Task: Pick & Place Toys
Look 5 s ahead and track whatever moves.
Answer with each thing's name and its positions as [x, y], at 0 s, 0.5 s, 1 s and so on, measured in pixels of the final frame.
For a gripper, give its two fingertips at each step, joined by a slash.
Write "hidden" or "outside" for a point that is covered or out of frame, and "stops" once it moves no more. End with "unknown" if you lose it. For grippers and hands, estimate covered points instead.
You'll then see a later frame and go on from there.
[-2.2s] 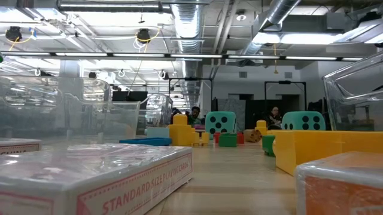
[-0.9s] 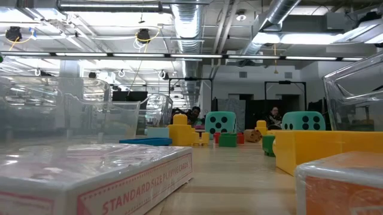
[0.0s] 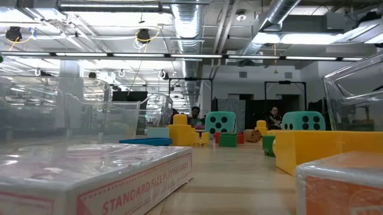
red and white playing card box: hidden hidden hidden hidden hidden [109, 16] [107, 44] [86, 84] [90, 103] [89, 116] [89, 123]
robot's left gripper: outside outside outside outside outside outside [111, 41]/[107, 40] [93, 80]/[89, 80] [98, 100]/[94, 100] [99, 111]/[95, 111] [100, 117]/[96, 117]

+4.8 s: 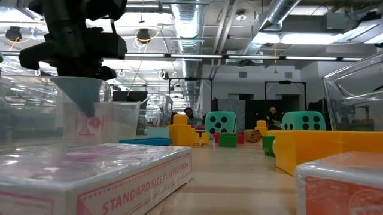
red and white playing card box: [89, 123] [89, 123] [90, 124] [91, 124] [91, 124] [91, 124] [91, 124] [92, 124] [94, 124] stops
robot's left gripper: [98, 117]/[95, 117] [100, 117]/[97, 117] [102, 117]/[94, 118] [102, 116]/[91, 118] [101, 116]/[90, 118] [101, 116]/[92, 118] [97, 117]/[92, 117] [101, 115]/[95, 117] [104, 115]/[95, 117] [106, 114]/[94, 118] [113, 99]/[102, 100]

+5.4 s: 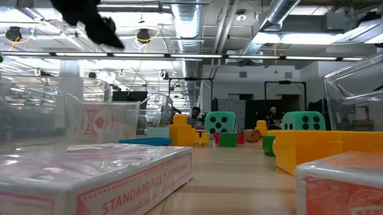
robot's left gripper: [126, 44]/[113, 30] [126, 2]/outside outside outside [185, 56]/[40, 5] [157, 76]/outside [89, 70]/outside [55, 111]/outside [30, 82]/[27, 77] outside outside

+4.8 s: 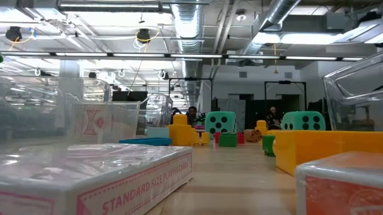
red and white playing card box: [83, 178] [83, 178] [83, 178] [83, 178] [86, 179] [75, 179] [66, 178] [59, 177] [54, 175] [34, 174] [30, 174]
robot's left gripper: outside outside [29, 123]/[29, 123] [33, 111]/[33, 111] [20, 156]/[20, 156] outside outside outside outside outside outside

